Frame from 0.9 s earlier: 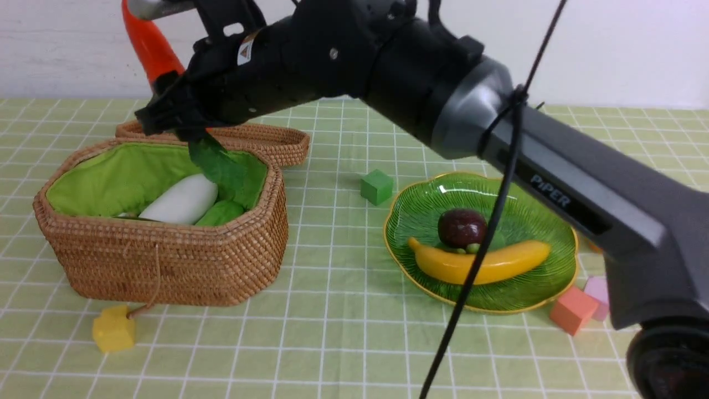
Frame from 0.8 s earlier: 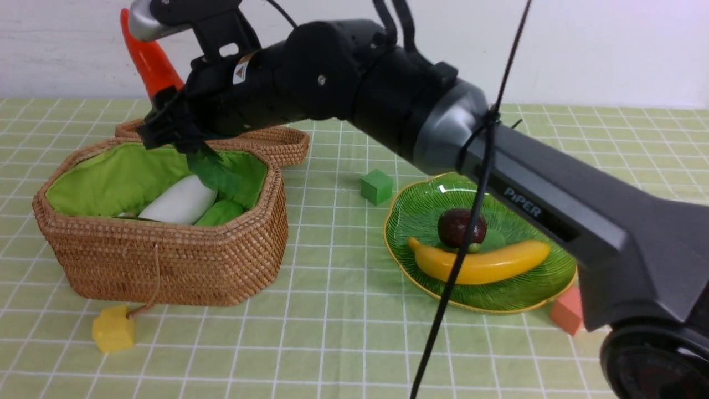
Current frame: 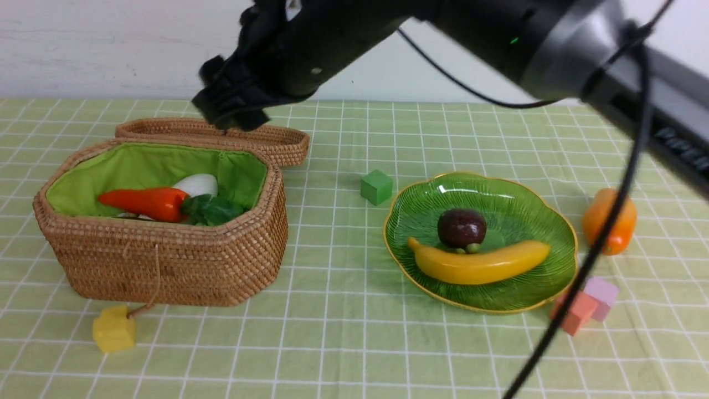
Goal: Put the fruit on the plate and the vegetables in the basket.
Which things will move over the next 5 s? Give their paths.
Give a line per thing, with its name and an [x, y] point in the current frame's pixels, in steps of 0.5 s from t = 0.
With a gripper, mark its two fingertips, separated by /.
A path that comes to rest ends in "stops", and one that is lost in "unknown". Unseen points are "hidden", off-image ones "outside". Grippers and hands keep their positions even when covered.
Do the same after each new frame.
orange mango: [609, 221] [609, 221] [609, 221] [610, 221] [611, 224] [612, 227] [616, 171] [545, 191] [510, 209] [500, 214] [500, 214]
robot's left gripper: outside [188, 310]/[188, 310] [196, 275]/[197, 276] [244, 185]/[245, 186] [248, 202]/[249, 203] [249, 210]/[250, 212] [248, 222]/[250, 224] [248, 238]/[250, 241] [248, 242]/[250, 245] [134, 245]/[134, 245] outside
robot's right gripper: [214, 116]/[258, 88] [537, 94]/[537, 94] [622, 206]/[667, 221] [576, 180]/[626, 196] [601, 195]/[650, 213] [583, 223]/[624, 238] [591, 170]/[635, 180] [492, 193]/[532, 188] [493, 197]/[542, 194] [582, 106]/[593, 106] outside

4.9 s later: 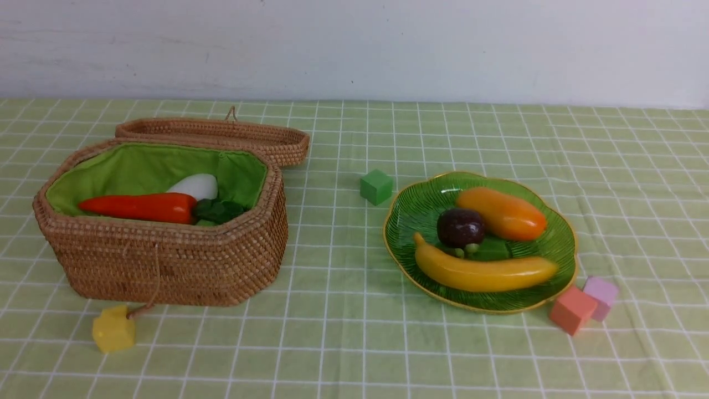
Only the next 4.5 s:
robot's left gripper: outside outside outside outside outside outside outside [10, 382]/[10, 382] outside outside

